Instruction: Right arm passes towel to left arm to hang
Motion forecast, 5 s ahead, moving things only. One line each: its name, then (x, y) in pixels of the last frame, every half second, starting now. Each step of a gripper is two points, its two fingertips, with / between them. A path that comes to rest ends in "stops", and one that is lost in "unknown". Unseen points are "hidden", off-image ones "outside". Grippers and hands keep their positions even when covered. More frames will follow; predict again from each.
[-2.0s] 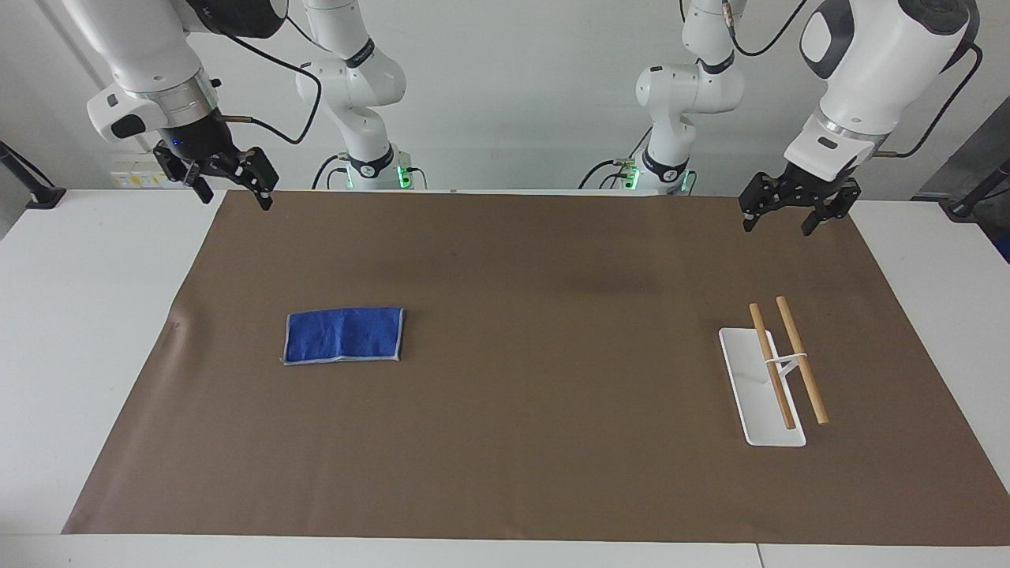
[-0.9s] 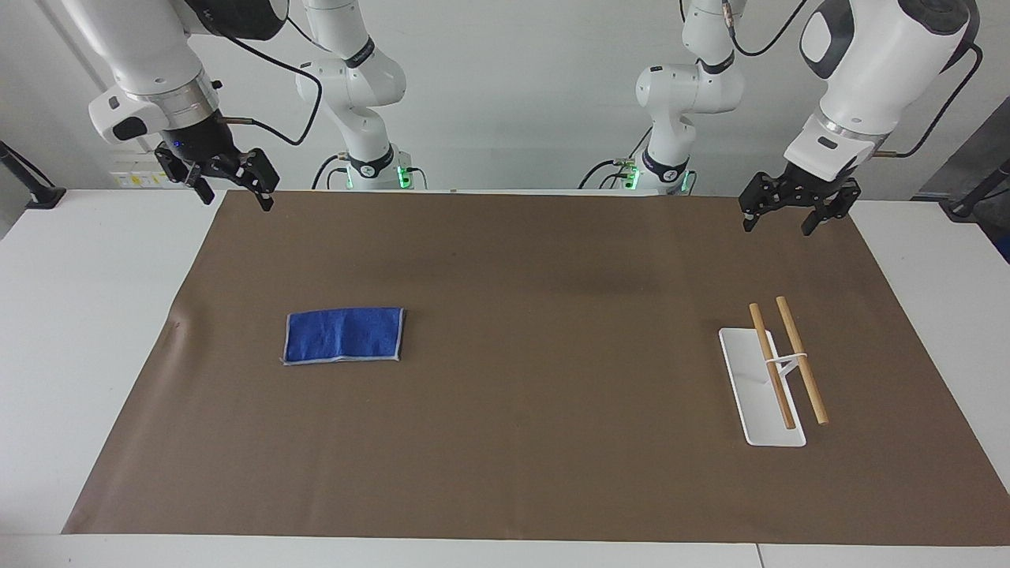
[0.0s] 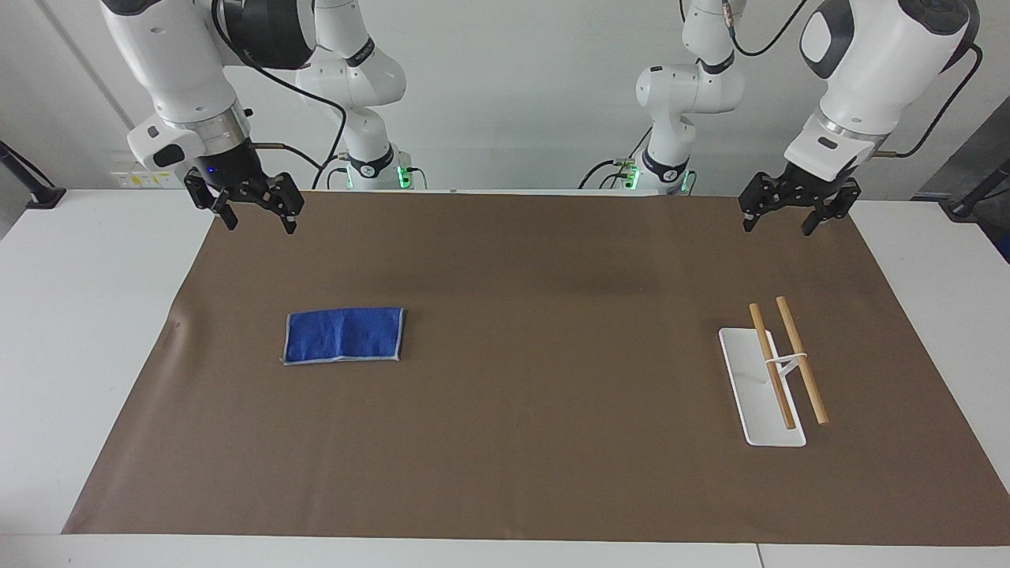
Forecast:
blue towel: (344, 334) (344, 334) (344, 334) (344, 334) (345, 335) (346, 341) (360, 347) (414, 330) (477, 300) (536, 260) (559, 245)
robot's left gripper: (750, 228)/(804, 231) (750, 228)/(804, 231) (750, 228)/(804, 231) (750, 228)/(804, 231) (750, 228)/(804, 231) (750, 228)/(804, 231) (750, 228)/(804, 231) (750, 228)/(804, 231) (754, 228)/(808, 230) (696, 241)/(740, 239) (634, 255)/(651, 245)
robot's right gripper: (234, 225)/(289, 229) (286, 296)/(334, 297) (308, 334)/(352, 335) (315, 344)/(358, 344) (320, 343)/(361, 342) (336, 346)/(347, 346) (350, 345)/(352, 345) (396, 327)/(398, 327) (460, 302)/(461, 301) (526, 260)/(526, 259) (552, 245)/(553, 245)

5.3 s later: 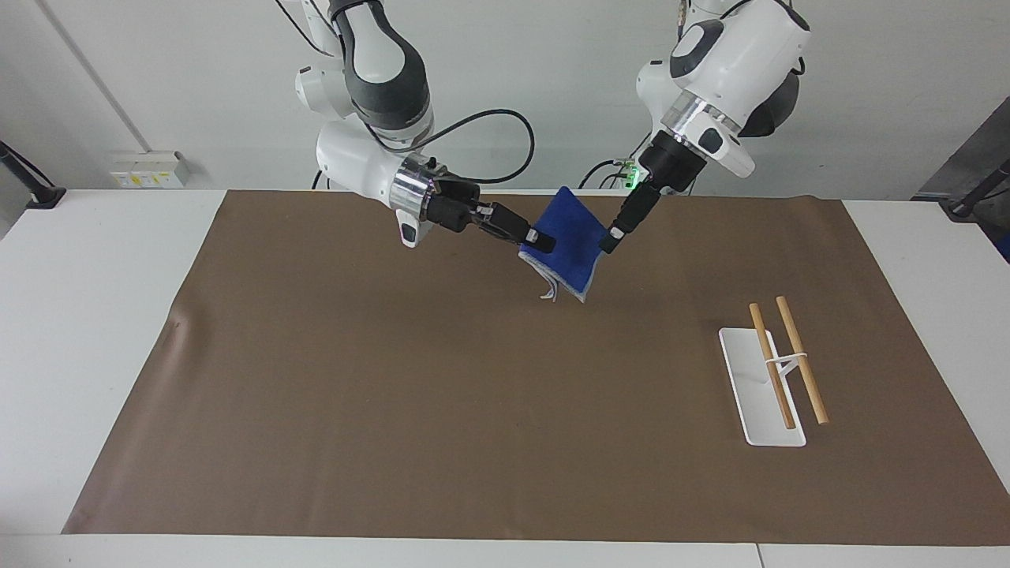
blue towel: (563, 243) (562, 245) (561, 246) (562, 247) (573, 257) (598, 279) (671, 322) (750, 354) (776, 356) (789, 353) (786, 354)
robot's left gripper: (607, 249)/(613, 237) (598, 257)/(591, 245) (596, 265)/(590, 250) (586, 264)/(584, 258) (591, 264)/(591, 264) (617, 274)/(617, 274) (698, 314)/(697, 314) (788, 349)/(787, 348) (830, 349)/(829, 349) (853, 345)/(852, 345) (859, 343)/(844, 339)
robot's right gripper: (552, 246)/(553, 246) (552, 247)/(552, 247) (551, 248)/(551, 248) (550, 248)/(551, 248) (550, 249)/(551, 248) (513, 271)/(533, 259) (389, 315)/(431, 308) (327, 298)/(377, 299) (294, 256)/(346, 259) (245, 220)/(300, 226) (219, 202)/(273, 208)

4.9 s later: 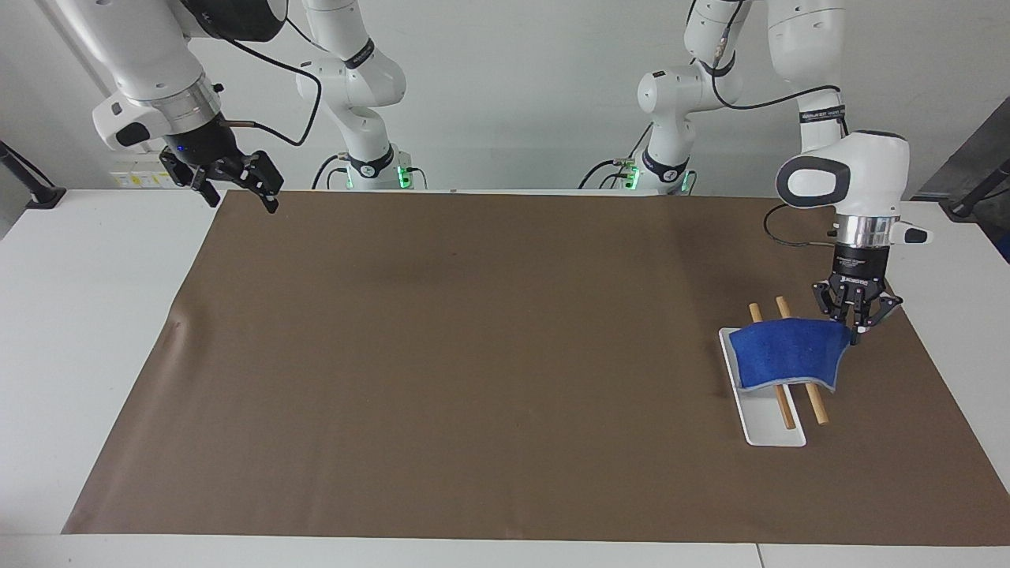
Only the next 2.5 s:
robot's left gripper: (858, 343)/(846, 340) (903, 338)/(847, 326) (906, 332)/(855, 321) (799, 338)/(793, 329) (766, 319)/(792, 322) (770, 273)/(828, 271)

